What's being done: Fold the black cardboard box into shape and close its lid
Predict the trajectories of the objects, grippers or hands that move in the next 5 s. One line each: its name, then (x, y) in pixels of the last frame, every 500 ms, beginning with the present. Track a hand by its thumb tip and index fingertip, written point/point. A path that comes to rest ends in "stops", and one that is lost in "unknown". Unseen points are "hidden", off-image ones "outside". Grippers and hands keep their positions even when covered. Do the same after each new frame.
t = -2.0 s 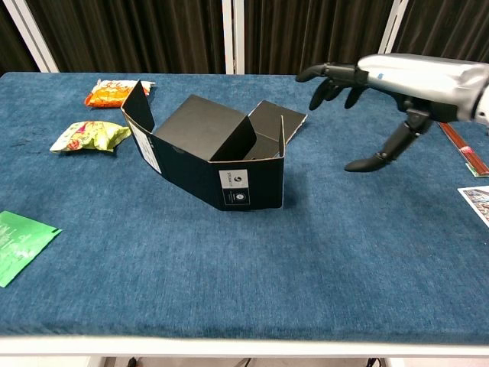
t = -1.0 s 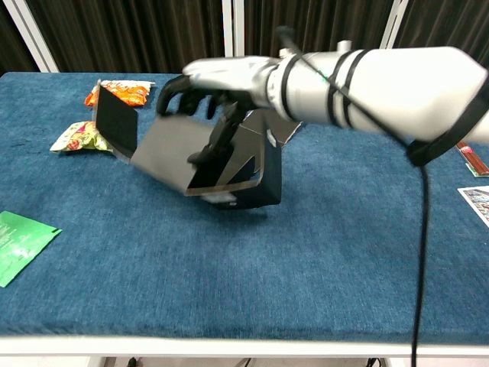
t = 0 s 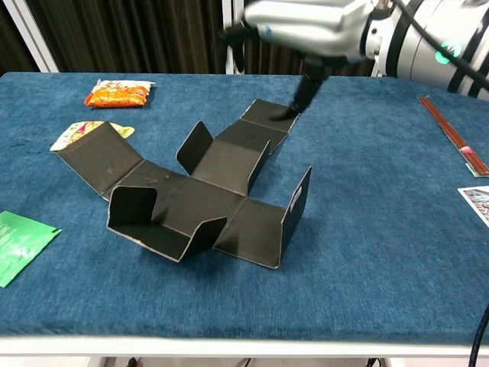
black cardboard box: (199, 187) (198, 182) (196, 169) (199, 167) (202, 167) (202, 167) (202, 167) (200, 166) (194, 161) (189, 159) (187, 157)
left robot hand: outside outside outside outside outside outside outside outside outside (60, 175)/(85, 93) (85, 176)/(108, 90)
right robot hand: (270, 118)/(222, 55) (267, 156)/(235, 126) (252, 170)/(230, 147) (266, 173)/(221, 128) (316, 160)/(265, 98) (304, 161)/(258, 111) (298, 169)/(258, 125) (296, 171)/(256, 129) (284, 168)/(250, 121) (277, 167)/(246, 117) (274, 164)/(241, 114)

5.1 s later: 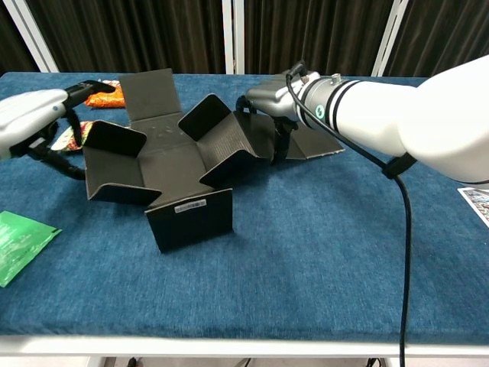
black cardboard box: (187, 157) (193, 161) (195, 159) (191, 159) (186, 160) (172, 144) (140, 100) (101, 47) (111, 52) (131, 75) (152, 106)
left robot hand: (92, 176)/(114, 89) (147, 171)/(157, 88) (159, 177)/(176, 108) (162, 190)/(174, 131) (162, 191)/(168, 140) (145, 169)/(150, 125) (111, 108)/(122, 84) (74, 26)/(100, 34) (83, 31)/(105, 35) (104, 79)/(115, 58) (128, 124)/(135, 79)
right robot hand: (274, 164)/(240, 113) (265, 135)/(203, 92) (254, 125)/(177, 91) (243, 126)/(163, 100) (235, 131)/(146, 91) (260, 99)/(207, 40) (280, 54)/(260, 0) (271, 19)/(235, 0) (201, 3)/(164, 0) (186, 29)/(145, 4) (199, 97)/(151, 36)

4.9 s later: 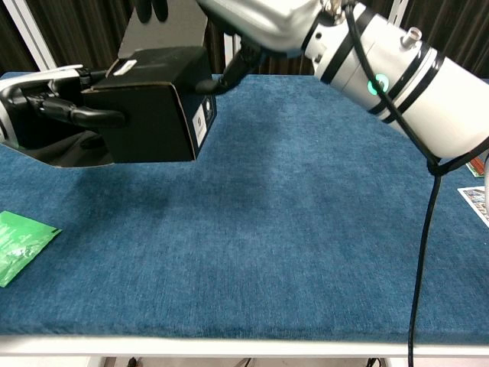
black cardboard box: (149, 102) (162, 125) (177, 154) (177, 159) (176, 159) (177, 159) (178, 157) (181, 155) (178, 154) (179, 147) (175, 135)
left robot hand: (124, 119)/(131, 75) (143, 147)/(149, 96) (160, 189)/(167, 128) (162, 196)/(168, 129) (161, 199)/(168, 131) (161, 197)/(168, 130) (162, 195)/(169, 129) (163, 194)/(171, 129) (160, 193)/(168, 128) (159, 188)/(165, 124) (157, 176)/(156, 115)
right robot hand: (196, 88)/(144, 20) (208, 133)/(182, 99) (223, 165)/(199, 144) (223, 175)/(197, 154) (226, 181)/(195, 158) (228, 173)/(188, 146) (237, 184)/(197, 160) (225, 183)/(196, 166) (219, 179)/(191, 162) (230, 178)/(189, 144) (247, 177)/(188, 99)

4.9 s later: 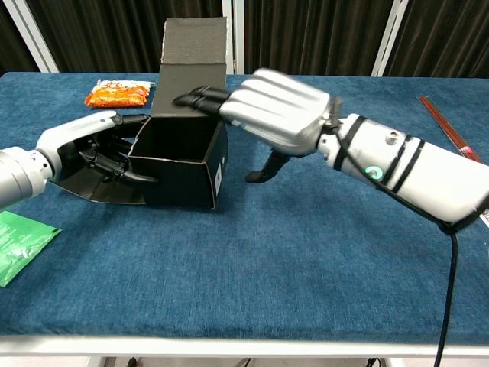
black cardboard box: (176, 139) (168, 117) (167, 111) (166, 113) (160, 108) (189, 86) (215, 38) (218, 21) (202, 55) (192, 75) (193, 94)
left robot hand: (157, 180)/(158, 119) (153, 157)/(146, 100) (154, 150)/(145, 93) (156, 151)/(146, 93) (151, 145)/(136, 86) (123, 120)/(121, 61) (47, 109)/(40, 38) (65, 154)/(72, 100) (102, 91)/(96, 8) (116, 75)/(130, 4) (137, 86)/(166, 23)
right robot hand: (246, 178)/(173, 102) (249, 172)/(244, 90) (209, 163)/(231, 96) (180, 158)/(209, 95) (170, 152)/(199, 95) (193, 124)/(225, 78) (220, 60)/(252, 34) (226, 37)/(260, 23) (210, 86)/(244, 63) (201, 110)/(235, 73) (202, 135)/(230, 86)

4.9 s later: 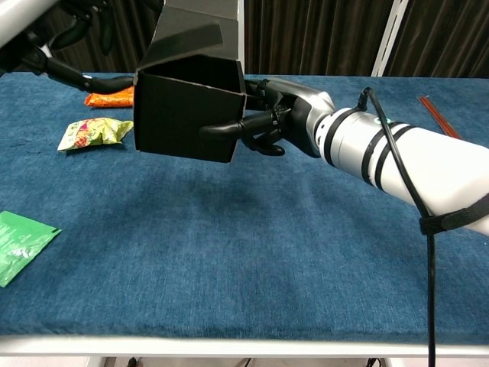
black cardboard box: (191, 92) (203, 102) (210, 130) (214, 141) (219, 142) (219, 142) (214, 137) (213, 124) (207, 124) (205, 132) (206, 135)
left robot hand: (134, 80)/(162, 9) (150, 110)/(183, 77) (160, 169)/(198, 131) (164, 192)/(203, 153) (163, 203)/(201, 162) (160, 204)/(197, 165) (158, 195)/(192, 156) (145, 179)/(186, 134) (117, 158)/(155, 93) (109, 153)/(133, 61) (129, 163)/(146, 76)
right robot hand: (200, 132)/(229, 83) (212, 148)/(234, 96) (224, 169)/(234, 115) (230, 182)/(236, 126) (235, 188)/(241, 129) (235, 190)/(242, 130) (231, 186)/(239, 126) (227, 172)/(238, 116) (220, 169)/(233, 111) (225, 175)/(237, 111) (257, 138)/(265, 65)

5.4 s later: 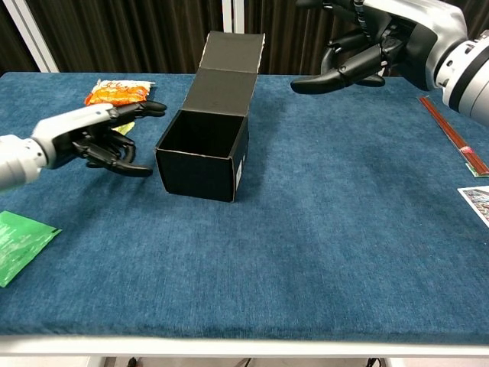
black cardboard box: (206, 136) (209, 137) (218, 133) (213, 109) (207, 117) (199, 143) (186, 151) (192, 158) (185, 160) (175, 160) (176, 161)
left robot hand: (151, 172)/(166, 108) (184, 176)/(191, 114) (200, 171)/(199, 117) (189, 155)/(182, 86) (190, 168)/(187, 99) (180, 167)/(178, 112) (161, 165)/(165, 116) (155, 179)/(156, 132) (128, 200)/(143, 138) (92, 209)/(123, 131) (55, 176)/(92, 95)
right robot hand: (292, 86)/(297, 3) (300, 89)/(306, 12) (321, 98)/(337, 24) (290, 91)/(315, 51) (225, 41)/(229, 11) (208, 101)/(208, 39) (193, 120)/(194, 50) (183, 130)/(182, 55) (186, 140)/(179, 63) (190, 148)/(177, 71) (186, 149)/(171, 75)

